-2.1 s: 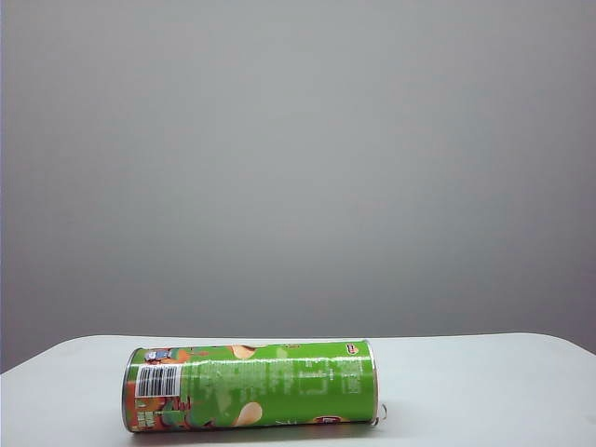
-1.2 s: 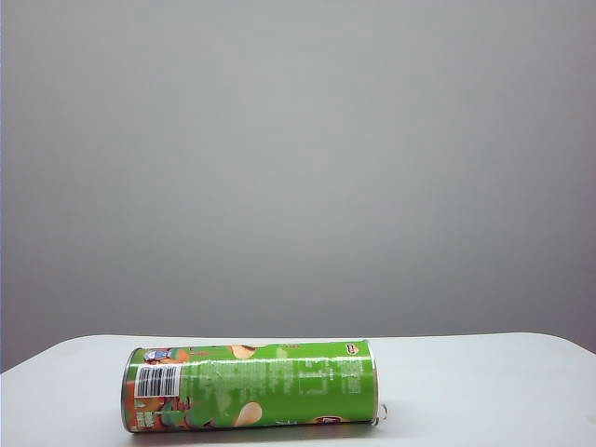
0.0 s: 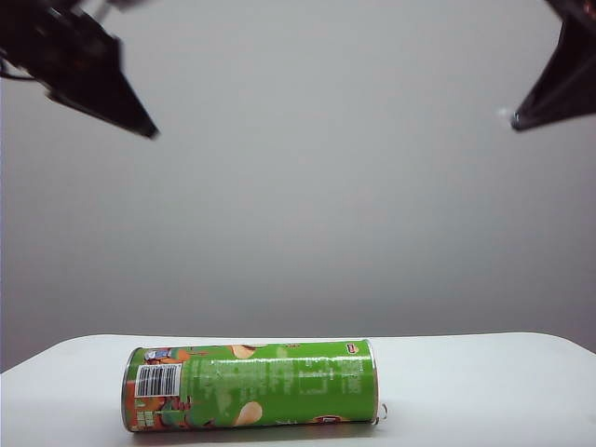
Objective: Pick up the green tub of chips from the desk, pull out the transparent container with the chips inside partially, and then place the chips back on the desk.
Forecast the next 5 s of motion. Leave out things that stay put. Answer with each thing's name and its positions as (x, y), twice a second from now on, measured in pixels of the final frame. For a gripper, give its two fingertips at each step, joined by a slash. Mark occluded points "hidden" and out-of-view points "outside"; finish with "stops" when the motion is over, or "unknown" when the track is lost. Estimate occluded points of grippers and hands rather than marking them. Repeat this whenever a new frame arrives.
green tub of chips: (250, 386) (250, 386) (250, 386) (250, 386) (250, 386) (250, 386) (252, 382) (253, 377) (241, 318) (218, 355) (219, 389)
robot's left gripper: (146, 133)/(152, 134) (184, 251)/(191, 264) (195, 294)/(197, 310) (197, 334)/(195, 354) (197, 380)/(194, 409) (208, 392)/(203, 426) (211, 383)/(206, 413) (218, 366)/(210, 390) (233, 250)/(226, 265) (195, 334)/(179, 354) (194, 381)/(176, 407)
robot's right gripper: (515, 122)/(518, 125) (524, 162)/(527, 165) (514, 192)/(516, 196) (498, 170)/(501, 174) (497, 169)/(499, 173) (496, 169)/(498, 173) (493, 167)/(495, 171) (487, 162)/(490, 166) (502, 138)/(510, 148) (508, 131)/(515, 143) (511, 136)/(518, 148)

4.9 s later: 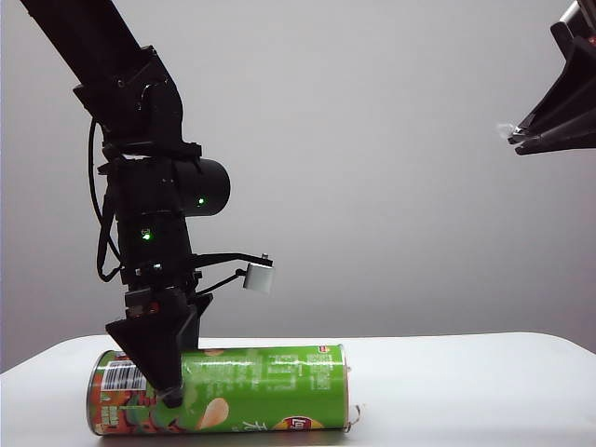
green tub of chips: (219, 389) (220, 389) (225, 389) (238, 355) (266, 210) (285, 214) (292, 215) (293, 215) (301, 211) (310, 210) (314, 213)
transparent container with chips: (226, 390) (227, 390) (232, 390) (238, 390) hidden hidden hidden hidden hidden hidden hidden
robot's left gripper: (193, 381)/(177, 404) (195, 387)/(176, 419) (194, 392)/(181, 413) (204, 380)/(192, 399) (235, 230)/(227, 240) (257, 237)/(248, 247) (259, 238)/(251, 248) (258, 239)/(252, 248) (267, 235)/(261, 243) (278, 235)/(273, 243) (269, 239)/(265, 249)
robot's right gripper: (510, 135)/(517, 147) (510, 136)/(518, 148) (511, 137)/(518, 148) (511, 138)/(518, 150) (482, 137)/(488, 160) (431, 108)/(435, 133) (429, 118)/(434, 142) (426, 153)/(432, 177) (424, 147)/(429, 170) (403, 149)/(409, 172) (418, 166)/(419, 172)

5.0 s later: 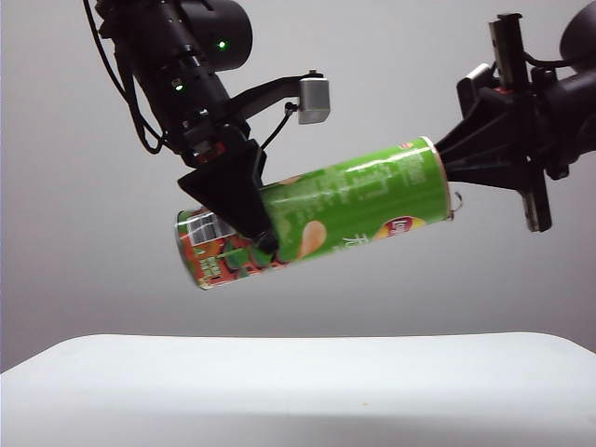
green tub of chips: (314, 212) (289, 230) (281, 233) (302, 219) (308, 213) (307, 216) (306, 219) (314, 216) (318, 216) (298, 231) (306, 221)
transparent container with chips: hidden (294, 237) (298, 232) (317, 216) (323, 211) (322, 214) (321, 217) (330, 214) (334, 215) (314, 230) (322, 220)
robot's left gripper: (269, 239)/(265, 249) (255, 246)/(250, 253) (247, 251)/(240, 257) (265, 241)/(260, 246) (273, 237)/(268, 240) (267, 240)/(262, 242) (269, 239)/(262, 239) (269, 238)/(264, 239) (250, 251)/(242, 250) (261, 244)/(254, 246) (275, 234)/(269, 235)
robot's right gripper: (417, 166)/(419, 172) (463, 167)/(464, 172) (460, 141)/(467, 179) (433, 138)/(438, 174) (432, 158)/(433, 164) (433, 166)/(434, 172) (435, 172)/(436, 178) (444, 172)/(445, 178) (481, 171)/(482, 175) (469, 148)/(474, 175) (446, 153)/(451, 179)

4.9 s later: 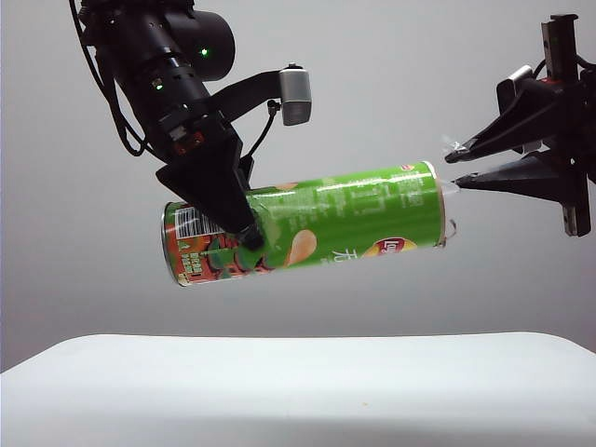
green tub of chips: (304, 223) (319, 211) (322, 211) (332, 211) (345, 205) (310, 218) (303, 219) (286, 225) (260, 227) (249, 253) (241, 339)
transparent container with chips: (319, 223) (334, 210) (338, 210) (348, 210) (369, 204) (385, 220) (384, 223) (363, 230) (333, 233) (322, 257) (321, 345)
robot's left gripper: (269, 238)/(263, 240) (283, 227)/(278, 228) (287, 224)/(283, 223) (287, 222)/(284, 225) (296, 215)/(295, 217) (269, 223)/(266, 224) (278, 217)/(277, 218) (248, 226)/(248, 231) (216, 230)/(217, 234) (213, 263)/(213, 266) (198, 360)/(195, 373)
robot's right gripper: (449, 153)/(454, 179) (445, 159)/(450, 184) (446, 173)/(448, 179) (463, 182)/(465, 188) (485, 180)/(487, 186) (502, 196)/(504, 201) (491, 171)/(511, 218) (487, 115)/(511, 191) (480, 157)/(514, 187) (462, 152)/(502, 174) (479, 203)/(523, 225)

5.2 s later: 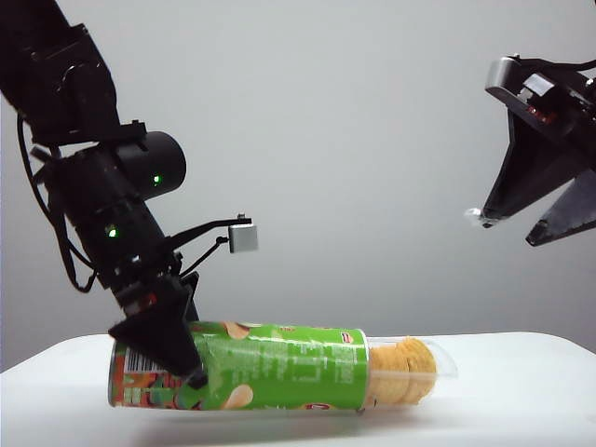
green tub of chips: (238, 366) (240, 386) stops
transparent container with chips: (320, 372) (330, 387) stops
robot's left gripper: (206, 360)/(202, 379) (214, 375)/(206, 403) (212, 365)/(216, 396) (177, 263)/(198, 284) (92, 169)/(124, 178) (20, 157)/(65, 167) outside outside outside outside outside
robot's right gripper: (483, 216)/(528, 237) (468, 197)/(512, 221) (468, 197)/(512, 221) (511, 234)/(527, 242) (531, 228)/(535, 230) (557, 57)/(561, 59) outside outside outside outside outside

